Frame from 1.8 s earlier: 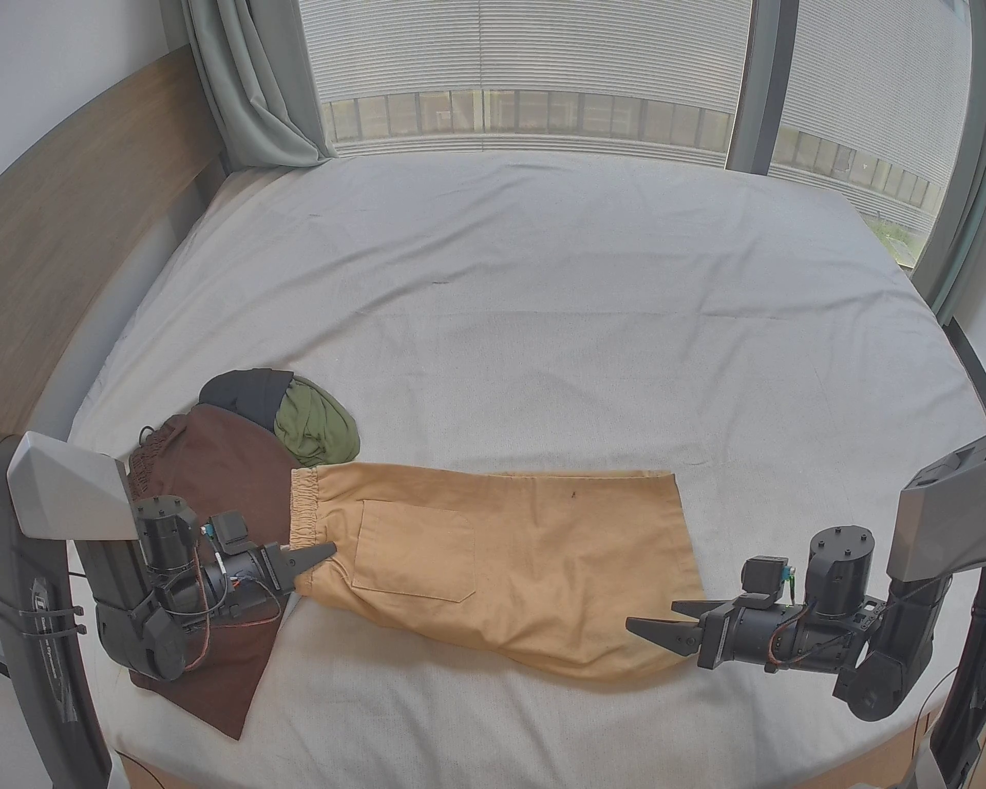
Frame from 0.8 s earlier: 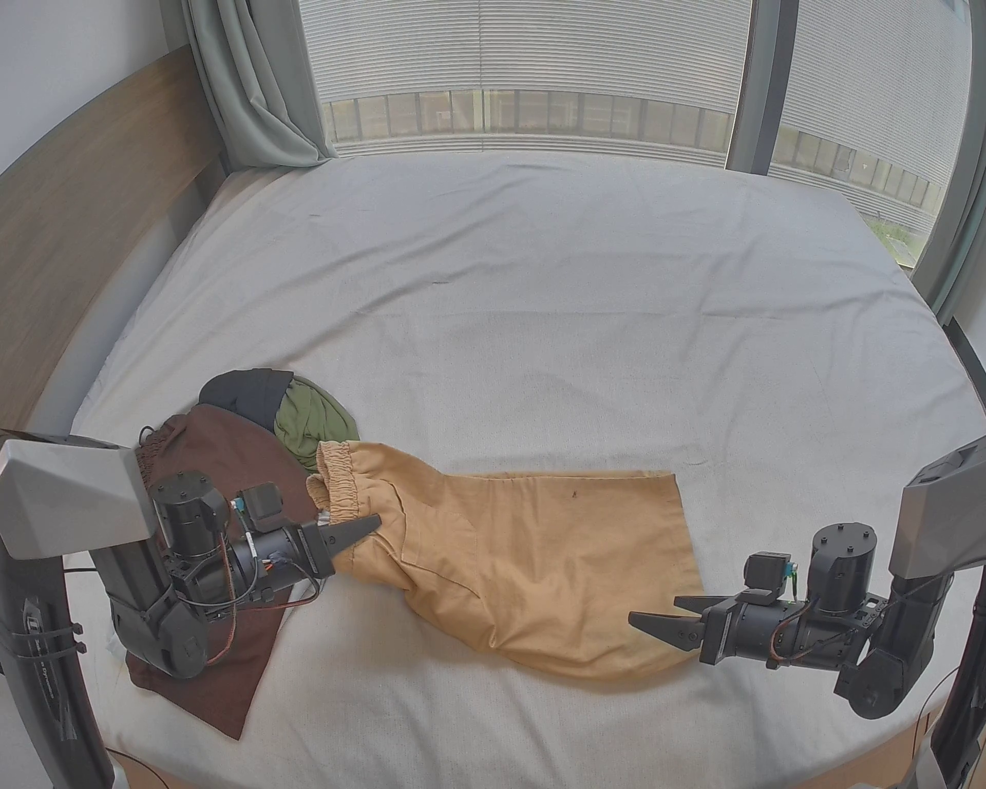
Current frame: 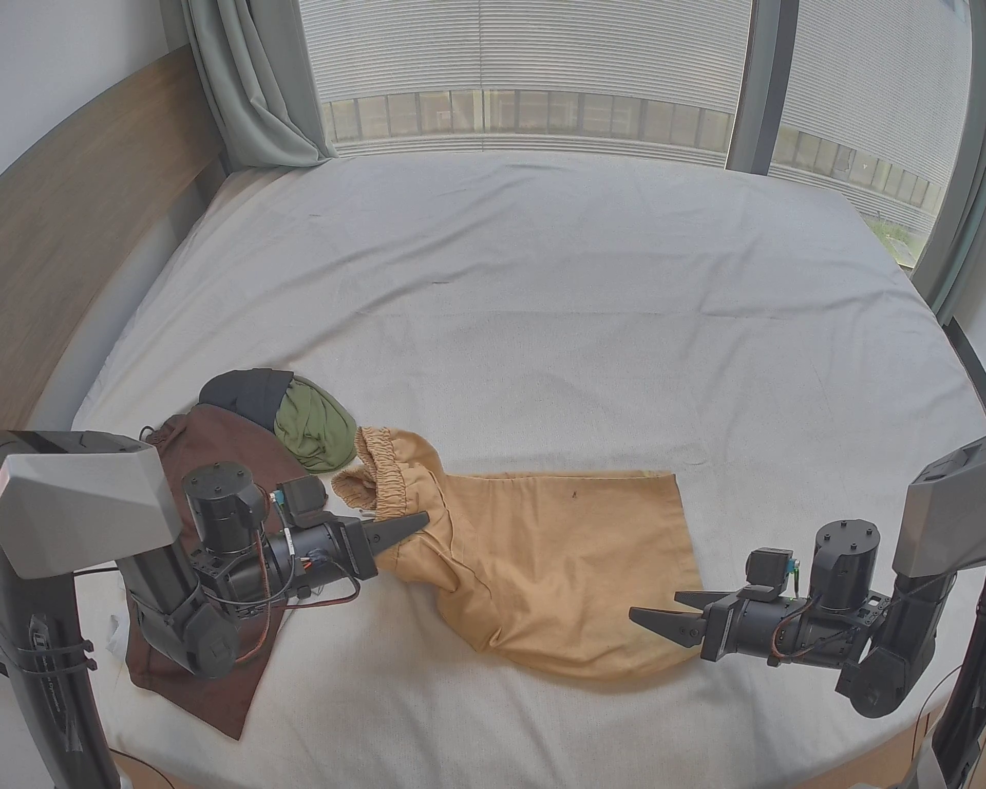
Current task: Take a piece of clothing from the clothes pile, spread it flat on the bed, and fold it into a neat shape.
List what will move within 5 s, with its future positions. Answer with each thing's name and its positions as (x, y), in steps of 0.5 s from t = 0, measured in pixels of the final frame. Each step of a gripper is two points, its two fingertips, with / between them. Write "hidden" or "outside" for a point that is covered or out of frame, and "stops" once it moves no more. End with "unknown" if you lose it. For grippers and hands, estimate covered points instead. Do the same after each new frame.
tan shorts: (536, 559) (548, 559) (564, 559) (580, 561) (591, 566) (596, 571) (601, 575) stops
robot's left gripper: (420, 519)/(427, 520) (447, 517)/(455, 518) (483, 520)/(490, 521) (533, 518)/(541, 519) (563, 545)/(570, 546) (586, 562)/(594, 564) (600, 583)/(608, 585) (585, 566)/(631, 579) (558, 532)/(607, 541) (493, 532)/(541, 536) (428, 508)/(472, 510)
robot's right gripper: (632, 609)/(676, 593) (632, 607)/(676, 590) (631, 595)/(675, 580) (636, 571)/(680, 559) (648, 525)/(690, 521) (657, 495)/(698, 497) (664, 474)/(703, 478) (666, 475)/(705, 479) (645, 531)/(686, 529) (619, 615)/(664, 607) (614, 660)/(663, 647)

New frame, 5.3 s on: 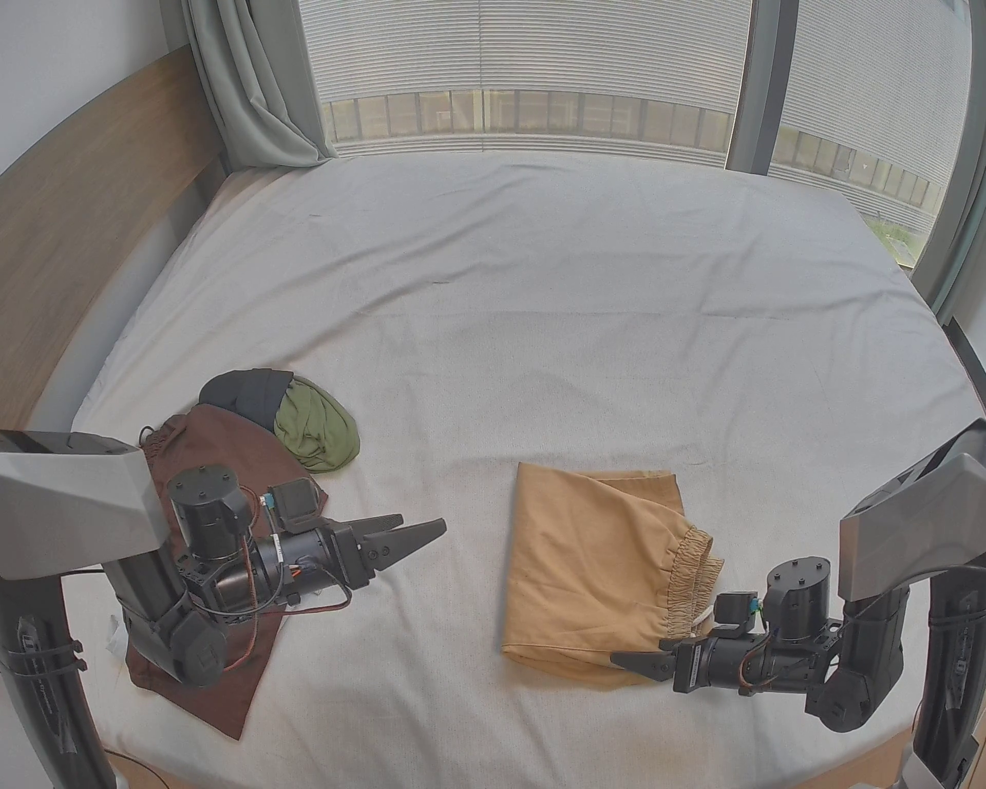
robot's left gripper: (401, 520)/(442, 528) (370, 507)/(411, 534) (368, 507)/(409, 533) (362, 505)/(403, 531) (355, 504)/(397, 537) (355, 506)/(397, 539) (355, 507)/(397, 540) (356, 509)/(398, 542) (350, 501)/(394, 547) (328, 498)/(371, 563) (326, 497)/(369, 562)
robot's right gripper: (613, 651)/(661, 640) (640, 539)/(683, 544) (643, 541)/(687, 551) (638, 546)/(683, 554) (662, 600)/(706, 587) (673, 625)/(718, 612) (657, 637)/(700, 630) (651, 634)/(670, 632) (652, 628)/(662, 627) (649, 609)/(658, 607) (643, 587)/(651, 584)

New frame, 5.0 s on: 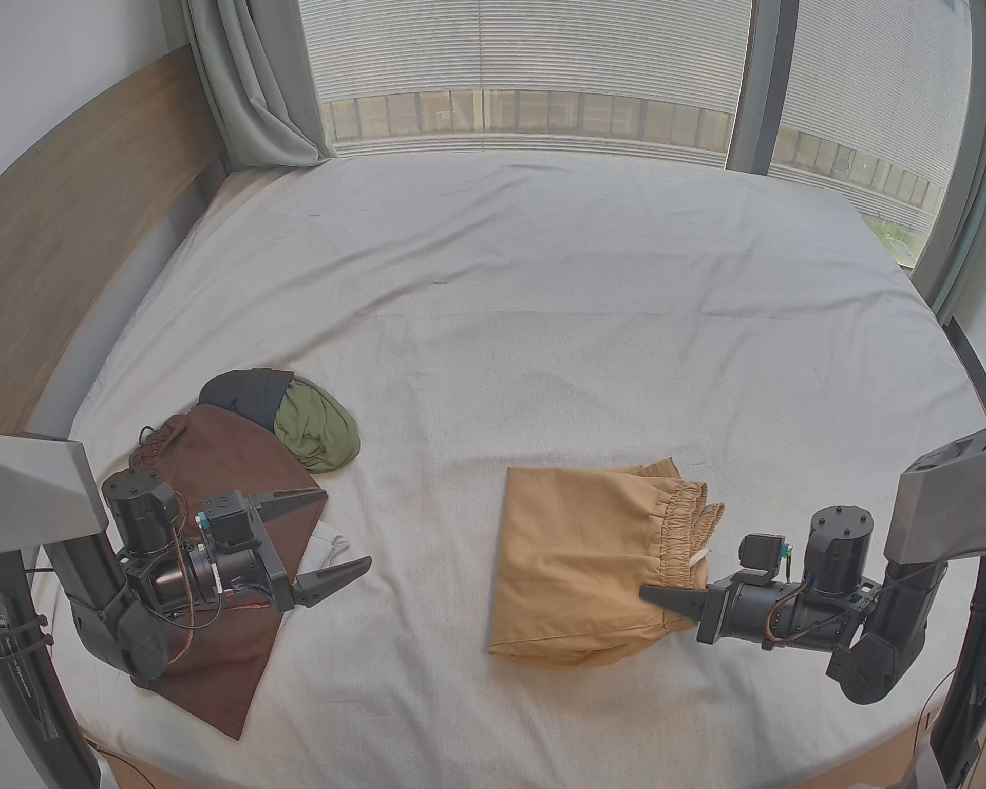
tan shorts: (596, 561) (589, 541) (579, 527) (560, 467) (543, 415) (535, 382) (530, 364) (529, 378) (530, 408) (532, 426) (537, 434)
robot's right gripper: (643, 587)/(651, 584) (632, 535)/(639, 533) (627, 497)/(630, 496) (615, 421)/(617, 424) (590, 360)/(593, 366) (579, 335)/(583, 342) (569, 315)/(572, 322) (570, 293)/(573, 300) (567, 381)/(570, 387) (586, 446)/(590, 450) (583, 455)/(596, 470)

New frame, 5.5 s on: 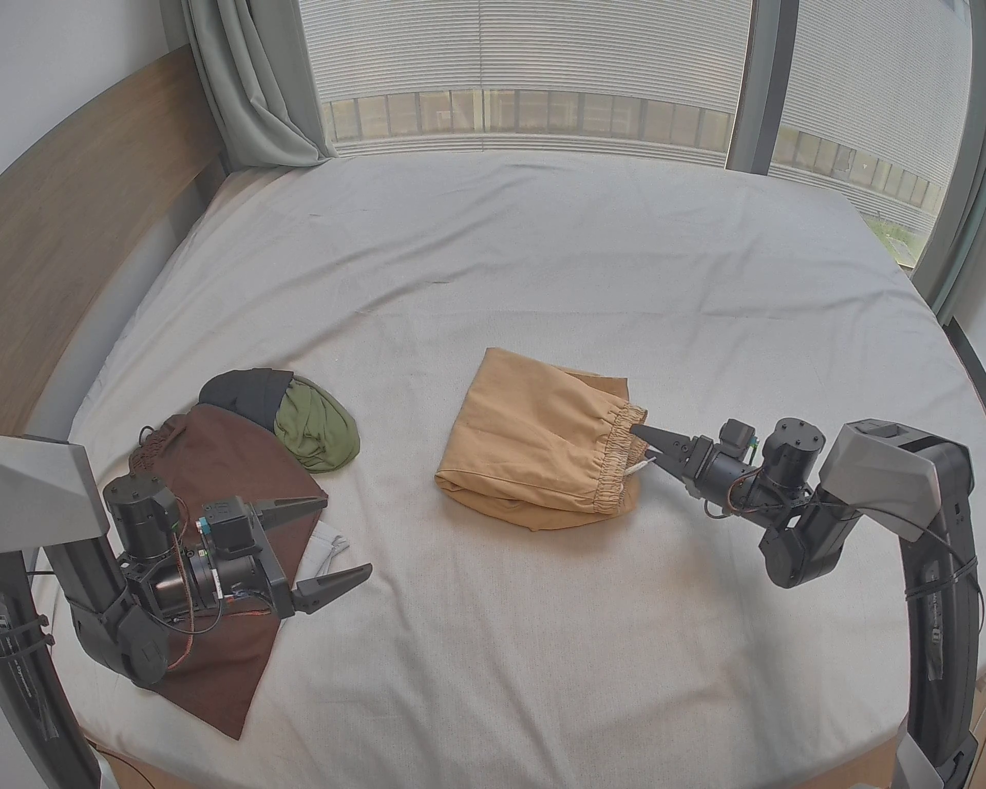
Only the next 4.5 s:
robot's left gripper: (327, 505)/(369, 569) (329, 504)/(371, 568) (328, 504)/(370, 568) (329, 506)/(371, 570) (328, 515)/(371, 585) (323, 529)/(372, 624) (225, 465)/(295, 541) (173, 479)/(236, 580) (112, 576)/(172, 687) (78, 666)/(151, 728)
robot's right gripper: (635, 426)/(650, 449) (630, 393)/(643, 416) (595, 418)/(613, 437) (593, 431)/(613, 448) (621, 419)/(647, 422) (694, 477)/(740, 442) (825, 467)/(865, 413) (940, 521)/(970, 449) (913, 680)/(960, 605) (928, 660)/(980, 621)

